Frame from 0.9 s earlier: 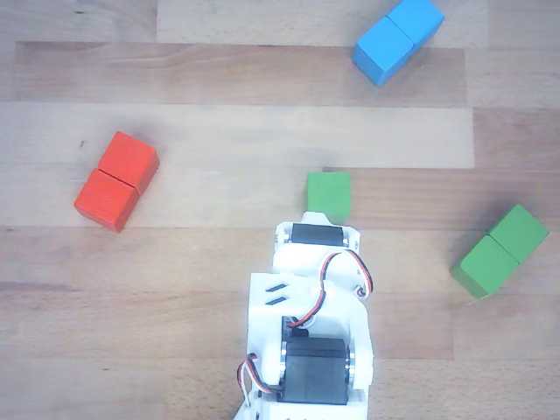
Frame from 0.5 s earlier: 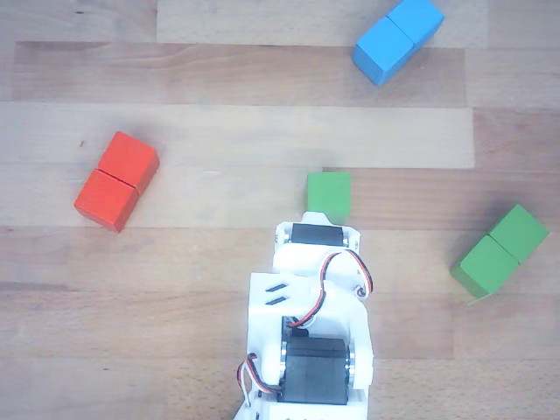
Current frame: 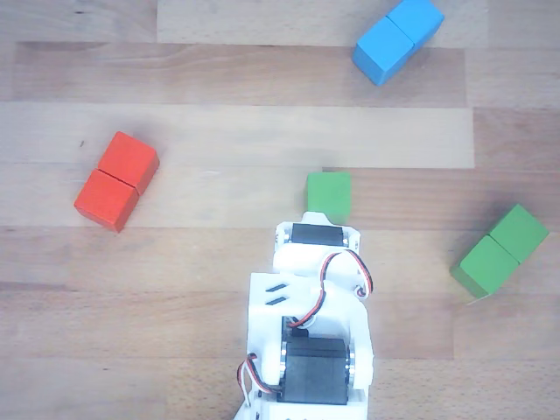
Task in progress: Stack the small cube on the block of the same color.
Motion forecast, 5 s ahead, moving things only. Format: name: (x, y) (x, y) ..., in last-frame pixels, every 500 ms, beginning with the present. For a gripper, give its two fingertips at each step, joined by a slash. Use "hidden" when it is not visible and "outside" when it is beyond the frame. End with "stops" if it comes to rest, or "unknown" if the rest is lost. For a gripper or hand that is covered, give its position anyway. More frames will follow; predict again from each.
white robot gripper: (315, 213)/(315, 224) (315, 213)/(315, 224) (315, 213)/(315, 224) (315, 213)/(315, 224) (319, 188)/(318, 201) (324, 150)/(322, 175) (331, 156)/(328, 201) (338, 161)/(332, 223) (337, 165)/(332, 223) (336, 169)/(332, 219) (335, 172)/(332, 217)

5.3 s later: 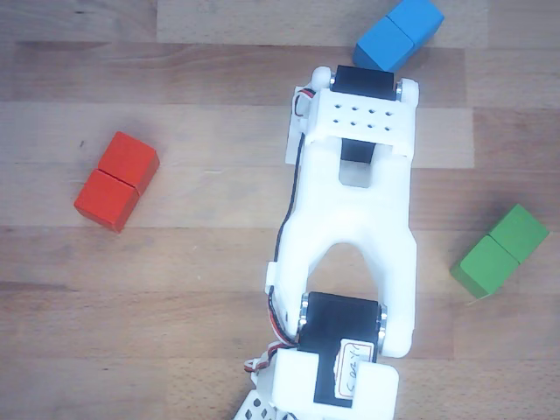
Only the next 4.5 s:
white robot gripper: (335, 174)/(332, 216) (401, 151)/(388, 193) (504, 181)/(477, 214) (521, 200)/(490, 232) (536, 213)/(501, 246) (546, 200)/(500, 249) (432, 127)/(409, 191) (344, 77)/(339, 150) (307, 122)/(309, 181) (312, 193)/(312, 219)

